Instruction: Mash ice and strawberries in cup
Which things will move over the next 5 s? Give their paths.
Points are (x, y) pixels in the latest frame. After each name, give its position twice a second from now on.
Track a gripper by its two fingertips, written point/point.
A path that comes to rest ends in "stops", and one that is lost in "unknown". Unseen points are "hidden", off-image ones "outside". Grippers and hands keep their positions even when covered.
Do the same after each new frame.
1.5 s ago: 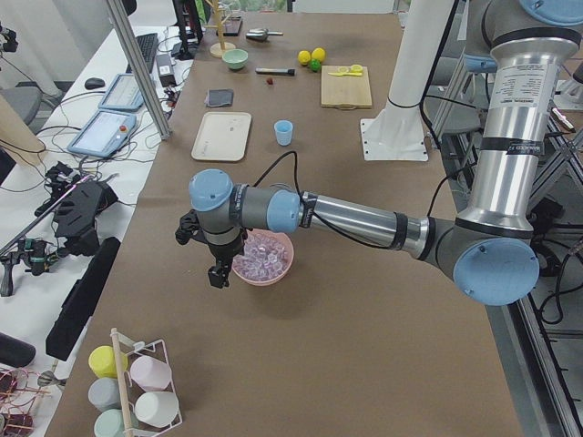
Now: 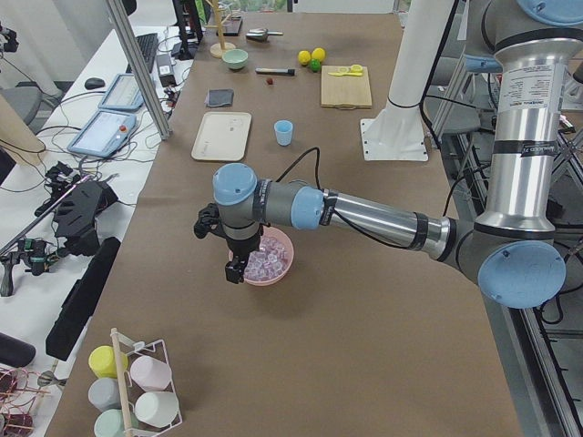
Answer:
robot's left gripper: (240, 280)/(255, 252) (239, 276)/(255, 249) (239, 274)/(255, 246) (244, 276)/(254, 247) (244, 269)/(249, 240) (252, 258)/(253, 232) (265, 264)/(262, 240) (270, 269)/(265, 247) (271, 271)/(267, 249) (273, 270)/(269, 251) (271, 266)/(270, 260)

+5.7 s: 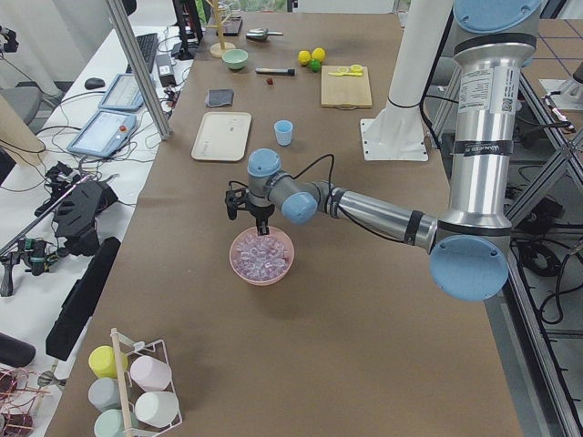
clear ice cube: (263, 234) (269, 195) (274, 155) (278, 127) hidden hidden hidden hidden hidden hidden hidden
robot's left gripper: (261, 236)/(260, 229) (251, 187)/(251, 180) (270, 144)/(271, 139) (280, 127)/(280, 123) (281, 126)/(282, 119) (266, 137)/(272, 122) (239, 179)/(254, 166) (242, 228)/(259, 212) (267, 258)/(274, 236) (272, 268)/(273, 245) (276, 268)/(275, 245)

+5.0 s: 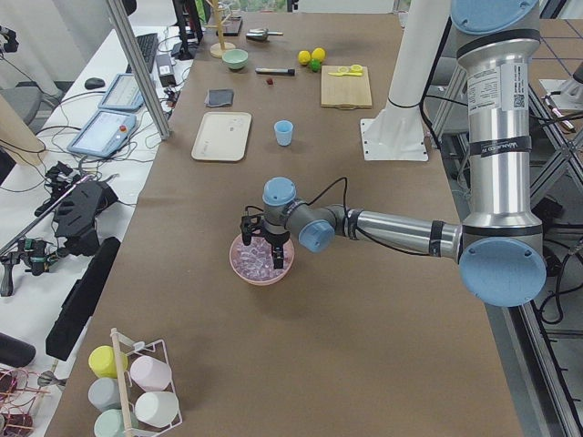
clear ice cube: (279, 267) (280, 262) (282, 258) (277, 227) (268, 174) hidden hidden hidden hidden hidden hidden
robot's left gripper: (277, 267)/(275, 245) (280, 269)/(278, 250) (280, 263)/(279, 257) (277, 236)/(277, 230) (261, 176)/(262, 170) (274, 136)/(275, 131) (279, 124)/(280, 119) (279, 128)/(281, 115) (259, 150)/(266, 133) (240, 191)/(252, 175) (237, 234)/(254, 217)
robot's right gripper: (297, 9)/(294, 5) (297, 10)/(295, 5) (298, 9)/(296, 4) (299, 9)/(296, 4) (300, 9)/(298, 4) (300, 10)/(298, 5) (300, 10)/(298, 5) (300, 10)/(298, 5) (298, 11)/(296, 7) (292, 17)/(289, 13) (287, 22)/(283, 19)

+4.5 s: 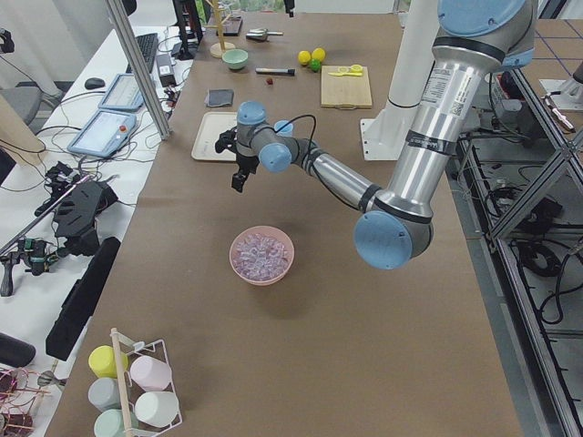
clear ice cube: (251, 263) (251, 263) (251, 263) (251, 263) (251, 263) (253, 245) (256, 195) (260, 152) (269, 140) (278, 129) (283, 123)
robot's left gripper: (240, 191)/(252, 175) (237, 234)/(254, 217) (242, 262)/(261, 246) (246, 274)/(261, 259) (251, 273)/(259, 264) (254, 256)/(258, 251) (246, 196)/(249, 190) (266, 150)/(267, 144) (286, 129)/(287, 124) (286, 123)/(287, 119) (283, 125)/(284, 117)
robot's right gripper: (292, 17)/(289, 13) (287, 22)/(283, 19) (285, 25)/(280, 21) (285, 24)/(280, 20) (285, 24)/(280, 20) (283, 24)/(279, 20) (279, 34)/(275, 29) (274, 49)/(270, 43) (270, 61)/(265, 55) (270, 72)/(265, 64) (271, 79)/(266, 71)

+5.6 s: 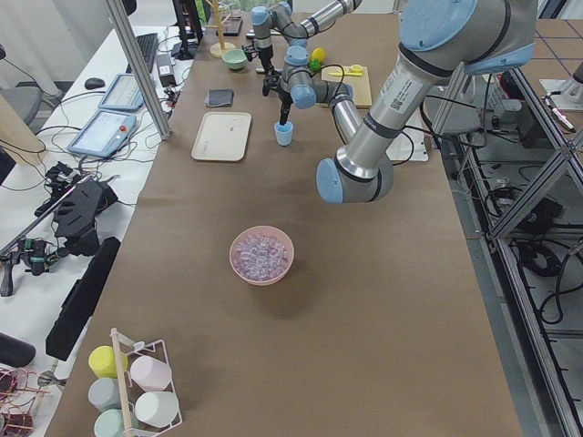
robot's left gripper: (282, 125)/(285, 109) (280, 125)/(283, 109) (263, 137)/(269, 120) (247, 175)/(256, 157) (244, 216)/(255, 196) (245, 249)/(254, 225) (252, 256)/(261, 231) (252, 256)/(260, 231) (252, 267)/(259, 241) stops
robot's right gripper: (272, 82)/(268, 75) (273, 83)/(270, 79) (267, 83)/(265, 79) (266, 86)/(265, 83) (270, 100)/(269, 97) (280, 118)/(279, 114) (280, 125)/(278, 121) (285, 125)/(282, 118) (277, 108)/(275, 98) (267, 80)/(267, 70) (269, 67)/(271, 58)

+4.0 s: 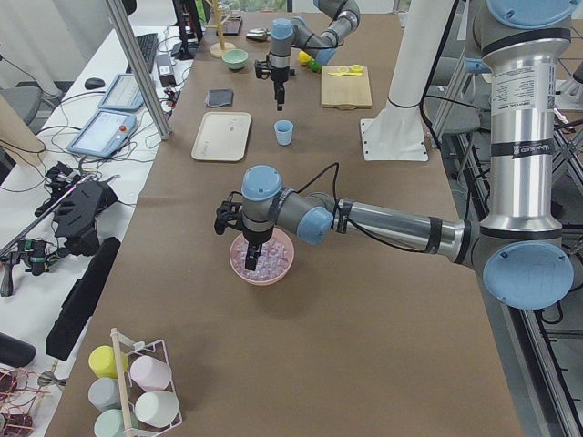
metal muddler with black tip: (275, 71) (275, 71) (275, 71) (275, 70) (273, 68) (271, 65) (270, 64) (269, 64) (268, 68) (267, 79) (269, 87)
robot's right gripper: (279, 110)/(276, 100) (267, 82)/(267, 73) (269, 67)/(271, 58) (267, 73)/(269, 64) (267, 73)/(268, 67) (266, 73)/(267, 69) (258, 63)/(258, 61) (257, 56)/(256, 54) (259, 67)/(256, 65) (258, 69)/(254, 68) (261, 77)/(257, 75)

